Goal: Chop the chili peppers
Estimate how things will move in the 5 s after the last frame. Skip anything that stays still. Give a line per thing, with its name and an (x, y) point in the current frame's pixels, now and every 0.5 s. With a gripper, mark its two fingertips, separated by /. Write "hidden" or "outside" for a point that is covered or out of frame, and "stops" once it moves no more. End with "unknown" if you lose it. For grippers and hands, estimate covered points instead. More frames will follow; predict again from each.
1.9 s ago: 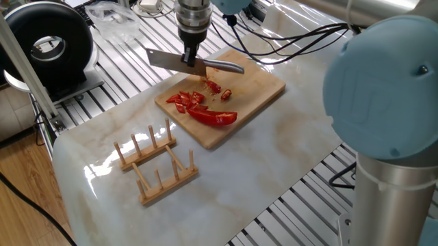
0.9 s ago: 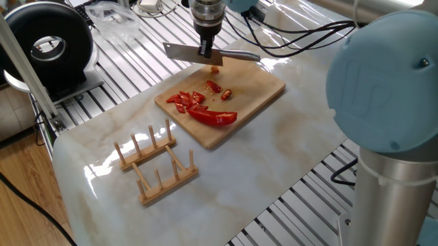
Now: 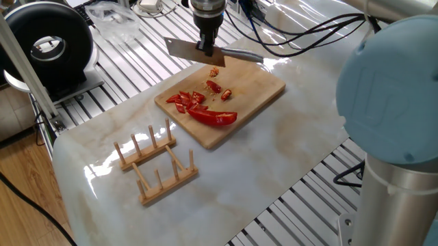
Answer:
steel cleaver: (209, 53) (208, 54) (208, 54) (205, 55) (203, 59) (202, 64) (200, 68) (196, 71) (193, 72) (193, 74) (197, 77)
gripper: (209, 56)/(209, 55) (208, 55)/(208, 55) (205, 54)/(206, 54) (198, 51)/(199, 51) (199, 56)/(199, 55) (201, 61)/(202, 60) (199, 65)/(200, 65) (193, 68)/(194, 68) (186, 68)/(186, 68) (189, 71)/(189, 71) (196, 73)/(196, 73)

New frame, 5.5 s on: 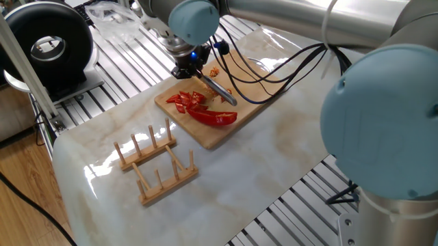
steel cleaver: (202, 80) (203, 77) (203, 72) (202, 67) (201, 61) (203, 58) (215, 63) (220, 67) stops
small red chili piece: (216, 92) (216, 91) (220, 89) (224, 86) (227, 84) stops
small red chili piece: (211, 87) (212, 86) (215, 84) (219, 80) (222, 78) stops
gripper: (200, 77)/(200, 76) (200, 74)/(200, 73) (206, 68)/(206, 68) (209, 64)/(210, 64) (200, 63)/(200, 62) (204, 58)/(204, 58) (218, 64)/(217, 63) (222, 65)/(222, 65) (218, 64)/(218, 64) stops

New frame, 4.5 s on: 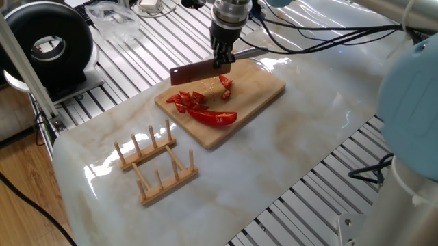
steel cleaver: (215, 68) (218, 66) (220, 65) (223, 68) stops
gripper: (216, 68)/(216, 68) (217, 67)/(217, 67) (221, 65)/(221, 65) (225, 68)/(225, 68) stops

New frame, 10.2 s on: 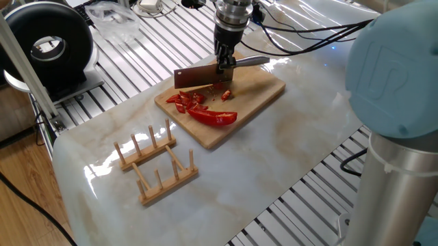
steel cleaver: (216, 72) (216, 69) (224, 67) (221, 62) (216, 62) (211, 65) (204, 68) (197, 70) (194, 71) (192, 72) (200, 71)
small red chili piece: hidden hidden (218, 79) (218, 79) (218, 79) (217, 79) (212, 82) (207, 84) (205, 86) stops
gripper: (218, 74)/(218, 74) (218, 71)/(218, 71) (226, 69)/(226, 69) (224, 63)/(224, 62) (216, 64)/(216, 64) (212, 68)/(212, 67) (208, 69)/(208, 69) (200, 72)/(200, 72) (192, 77)/(192, 76) (193, 75)/(193, 75) (203, 68)/(203, 68)

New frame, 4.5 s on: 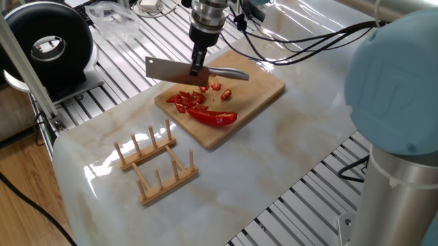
steel cleaver: (192, 72) (200, 71) (208, 70) (212, 70) (208, 72) (204, 72) (198, 76) (194, 78) (195, 76) (204, 72) (213, 66)
small red chili piece: (216, 87) (216, 87) (216, 87) (215, 87) (212, 89) (208, 90) (203, 94) (199, 97) stops
small red chili piece: (204, 87) (204, 87) (204, 87) (205, 87) (203, 88) (199, 90) (195, 92) stops
gripper: (192, 76)/(192, 75) (202, 68)/(202, 68) (212, 69)/(212, 69) (213, 72)/(213, 71) (209, 73)/(209, 73) (204, 75)/(204, 75) (197, 78)/(198, 78) (194, 80)/(194, 80) (194, 79)/(195, 78) (200, 76)/(200, 75) (213, 70)/(214, 70)

